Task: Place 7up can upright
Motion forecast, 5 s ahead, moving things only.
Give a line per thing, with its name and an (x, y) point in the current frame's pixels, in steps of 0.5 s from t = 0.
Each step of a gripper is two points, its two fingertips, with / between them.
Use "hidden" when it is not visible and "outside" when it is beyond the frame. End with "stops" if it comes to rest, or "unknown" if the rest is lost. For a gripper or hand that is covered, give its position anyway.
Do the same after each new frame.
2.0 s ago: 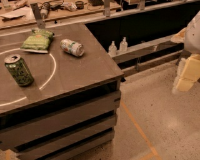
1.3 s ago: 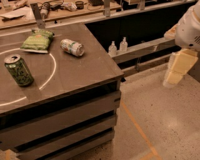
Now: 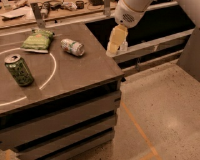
robot gripper with yellow fingers: (110, 55)/(117, 18) (91, 49)/(99, 15) (78, 46)/(88, 15) (68, 46)/(79, 16) (60, 47)/(72, 18) (54, 48)/(67, 21) (51, 52)/(64, 25) (52, 56)/(64, 31) (56, 60)/(66, 38) (58, 56)/(64, 42) (58, 50)/(62, 39)

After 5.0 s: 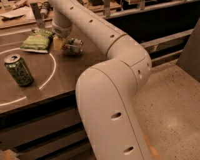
silver 7up can: (71, 44) (72, 41) (73, 37) (74, 36) (74, 35) (75, 36) (74, 37) (76, 41) (77, 42) (79, 43) (79, 44)
robot gripper with yellow fingers: (58, 50)/(62, 39) (57, 44)/(62, 34) (57, 37)/(61, 29) (58, 32)/(62, 25) (61, 30)/(65, 23) (62, 30)/(66, 23) (62, 32)/(66, 24) (64, 36)/(68, 28) (66, 37)/(70, 29) (68, 40)/(74, 28) (71, 45)/(82, 28)

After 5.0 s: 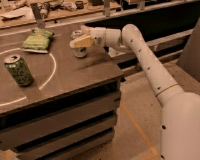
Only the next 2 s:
robot gripper with yellow fingers: (71, 45)/(82, 28) (73, 44)/(84, 27) (76, 44)/(87, 26) (78, 46)/(89, 26) (85, 48)/(94, 25)

